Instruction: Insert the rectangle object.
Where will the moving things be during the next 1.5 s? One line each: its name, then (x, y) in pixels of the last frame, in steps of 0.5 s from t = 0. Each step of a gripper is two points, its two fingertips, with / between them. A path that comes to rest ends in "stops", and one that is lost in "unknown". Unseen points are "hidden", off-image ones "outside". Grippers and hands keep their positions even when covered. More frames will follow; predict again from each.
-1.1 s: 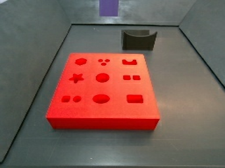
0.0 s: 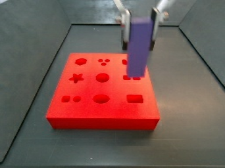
purple rectangular block: (139, 48) (147, 68) (143, 78) (141, 80)
robot gripper: (128, 42)/(152, 41) (137, 64)/(160, 63) (134, 74)/(155, 73) (132, 77)/(153, 76)

